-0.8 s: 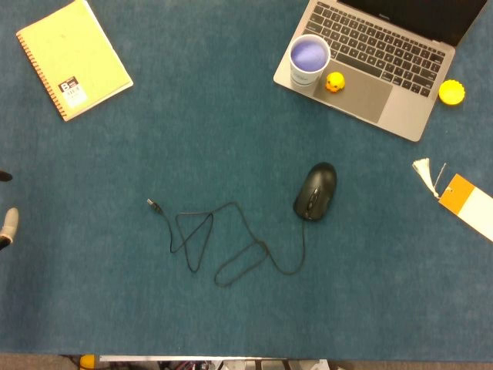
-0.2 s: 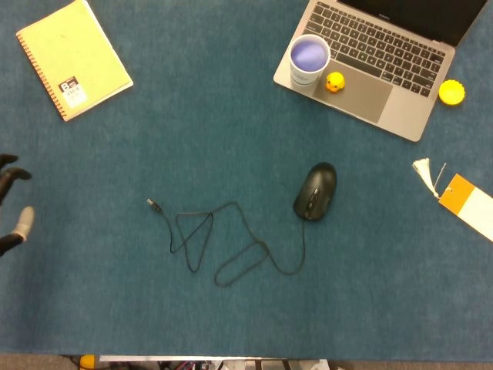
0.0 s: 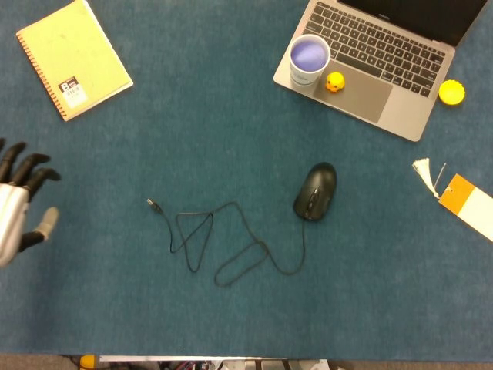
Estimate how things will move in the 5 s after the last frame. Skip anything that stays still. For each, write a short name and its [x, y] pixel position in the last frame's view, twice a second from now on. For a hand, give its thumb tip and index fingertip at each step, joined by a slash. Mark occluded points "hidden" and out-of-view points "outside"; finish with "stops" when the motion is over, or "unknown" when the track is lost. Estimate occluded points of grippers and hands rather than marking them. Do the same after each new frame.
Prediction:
black USB plug: [155, 206] [155, 206] [155, 206] [155, 206] [155, 206] [155, 206] [155, 206] [155, 206] [156, 204] [151, 194] [140, 184]
five-fingered robot hand: [53, 210]/[59, 178] [113, 222]/[127, 197] [144, 227]/[161, 207] [155, 221]/[171, 204] [156, 214]/[172, 198] [149, 211]/[162, 196] [151, 212]/[158, 200] [154, 212]/[157, 204] [157, 210]/[159, 203] [153, 200]/[154, 193] [145, 190]/[145, 182]

